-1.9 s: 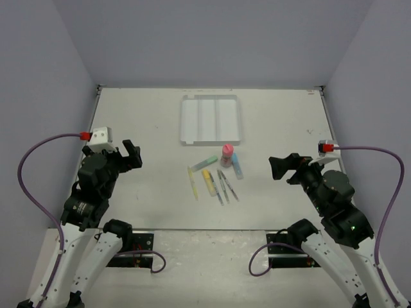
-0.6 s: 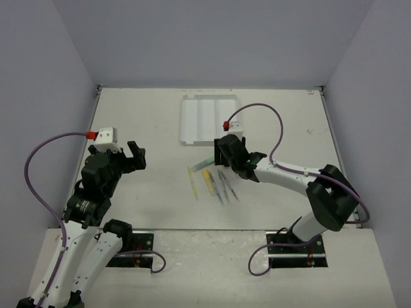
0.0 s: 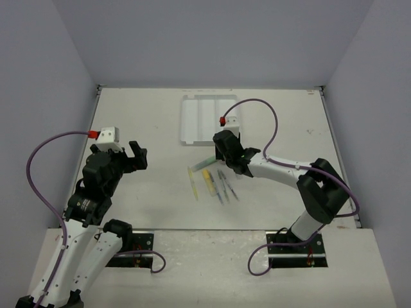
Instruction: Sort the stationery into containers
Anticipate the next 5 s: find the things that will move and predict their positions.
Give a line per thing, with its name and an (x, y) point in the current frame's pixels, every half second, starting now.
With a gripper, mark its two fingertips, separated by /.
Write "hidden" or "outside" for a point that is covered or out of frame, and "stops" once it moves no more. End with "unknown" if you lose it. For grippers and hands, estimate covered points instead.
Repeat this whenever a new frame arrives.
pink-capped tube: hidden (209, 127) (194, 122) (192, 128) (193, 129) (188, 122) (193, 121) stops
blue highlighter: (236, 166) (236, 166) (236, 166) (236, 166) (236, 166) (236, 166) (236, 166) (236, 166) (239, 157) (215, 124) hidden
robot's right gripper: (220, 149)/(229, 148) (207, 119)/(217, 117) (192, 118)/(201, 116) (189, 122)/(197, 120) (185, 120)/(199, 117) (185, 110)/(203, 107) (225, 147)/(240, 144) (232, 163)/(240, 162) (238, 162)/(243, 161) (207, 112)/(212, 112) (205, 119)/(219, 119)

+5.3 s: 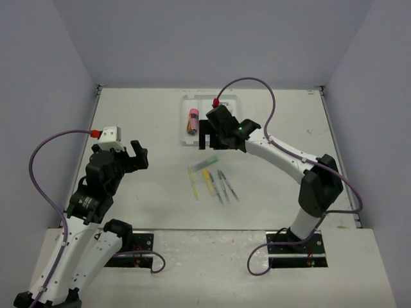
orange highlighter: (209, 182) (209, 182) (209, 182) (208, 183) (207, 140) (208, 124) (212, 129) stops
green highlighter: (204, 164) (204, 164) (204, 164) (204, 164) (204, 164) (204, 164) (204, 164) (204, 164) (204, 164) (205, 163) (203, 131)
robot's left gripper: (121, 151)/(146, 149) (125, 152)/(149, 151) (125, 152)/(149, 151) (125, 152)/(150, 151) (126, 152)/(150, 151) (125, 152)/(149, 150) (140, 154)/(163, 156) (193, 158)/(207, 167) (204, 154)/(212, 162) (206, 160)/(208, 163) (205, 130)/(208, 131)
robot's right gripper: (202, 145)/(224, 145) (202, 171)/(212, 169) (205, 182)/(211, 180) (206, 183)/(210, 182) (207, 133)/(211, 133) (204, 119)/(213, 119) (214, 122)/(224, 121) (235, 150)/(245, 150) (239, 163)/(248, 161) stops

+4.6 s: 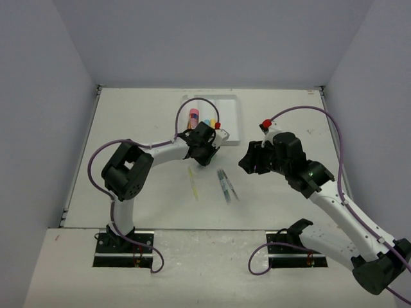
green highlighter: (205, 162) (202, 120) (204, 109) (203, 121) (203, 124) stops
thin yellow pen: (193, 183) (193, 183) (193, 183) (193, 183) (193, 183) (193, 183) (193, 183) (193, 183) (193, 183) (195, 180) (199, 176)
dark pen: (231, 185) (231, 185) (231, 185) (231, 185) (231, 185) (231, 185) (230, 167) (230, 139) (230, 112) (231, 114) (232, 120)
robot's left gripper: (206, 160)/(208, 162) (204, 109)/(207, 110) (204, 108)/(207, 108) (203, 119)/(206, 119) (201, 118)/(214, 117) (186, 111)/(208, 110) (167, 148)/(189, 148) (165, 163)/(186, 163) (176, 176)/(197, 176) (186, 180)/(196, 180) (195, 177)/(195, 177)
robot's right gripper: (240, 162)/(249, 161) (241, 161)/(251, 160) (241, 162)/(250, 161) (241, 164)/(250, 163) (239, 165)/(248, 164) (231, 185)/(239, 183) (235, 187)/(237, 187) (239, 173)/(239, 173) (231, 112)/(232, 112) (229, 122)/(238, 121) (237, 125)/(247, 124)

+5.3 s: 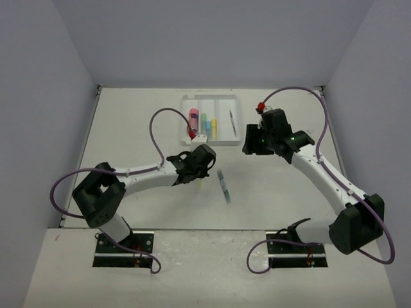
thin yellow pen: (201, 174) (222, 134) (226, 126) (224, 128) stops
green pen: (225, 185) (225, 185) (225, 185) (225, 185) (225, 185) (225, 185) (226, 185) (229, 180) (236, 155) (231, 117) (236, 124)
robot's left gripper: (202, 168)/(202, 168) (231, 105)/(231, 105) (221, 113)/(238, 113) (189, 105)/(211, 103) (175, 138)/(197, 138) (177, 145)/(198, 145) (176, 149)/(198, 150) (180, 156)/(200, 156) (187, 174)/(208, 175) (194, 185)/(215, 184) (162, 170)/(184, 162)
robot's right gripper: (244, 149)/(256, 149) (253, 162)/(265, 163) (242, 176)/(252, 175) (224, 189)/(230, 188) (222, 186)/(227, 185) (223, 186)/(228, 185) (225, 184)/(229, 183) (227, 184)/(228, 183) (237, 145)/(237, 144) (230, 114)/(231, 114) (226, 132)/(234, 130)

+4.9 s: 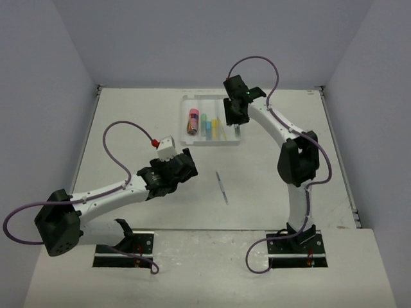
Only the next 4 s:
blue pen: (222, 187) (222, 187) (218, 188) (224, 154) (231, 129) stops
robot's left gripper: (171, 172)/(192, 166) (147, 159)/(170, 151) (143, 165)/(167, 160) (135, 164)/(160, 160) (131, 163)/(157, 160) (131, 163)/(156, 160) (130, 163)/(156, 159) (121, 166)/(146, 161) (119, 164)/(144, 157)
robot's right gripper: (230, 125)/(238, 124) (218, 182)/(225, 179) (215, 186)/(217, 186) (226, 157)/(227, 157) (231, 111)/(231, 111) (230, 116)/(238, 115) (255, 141)/(278, 141) (268, 156)/(292, 160) (269, 156)/(293, 160)

